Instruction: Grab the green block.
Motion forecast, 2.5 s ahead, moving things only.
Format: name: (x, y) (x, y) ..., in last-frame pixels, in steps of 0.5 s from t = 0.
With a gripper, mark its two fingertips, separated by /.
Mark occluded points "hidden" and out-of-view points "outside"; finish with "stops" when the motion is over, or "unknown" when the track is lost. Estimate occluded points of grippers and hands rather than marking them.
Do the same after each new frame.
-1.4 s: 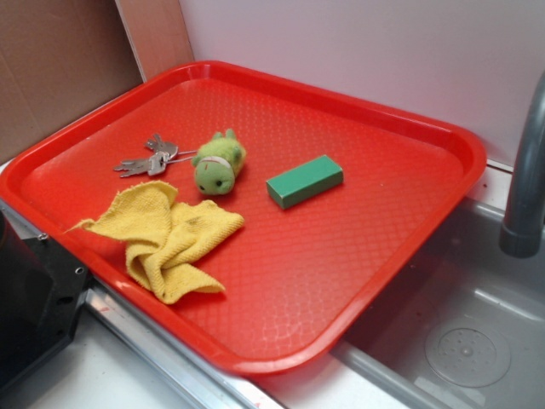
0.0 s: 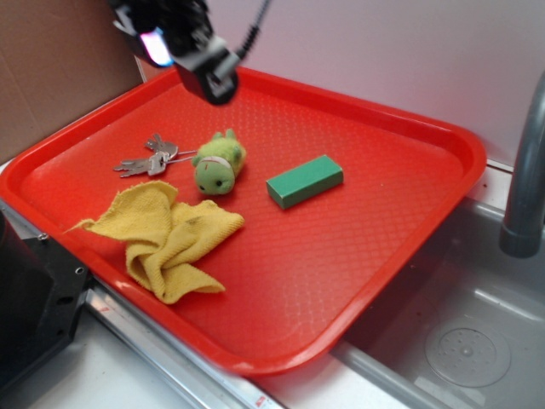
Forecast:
green block: (305, 181) (305, 181) (305, 177) (257, 150) (209, 123) (161, 97)
robot's right gripper: (162, 63)/(208, 88) (239, 121)/(282, 149) (278, 160)/(317, 193) (315, 170)/(344, 194) (280, 153)/(311, 175) (195, 88)/(234, 102)

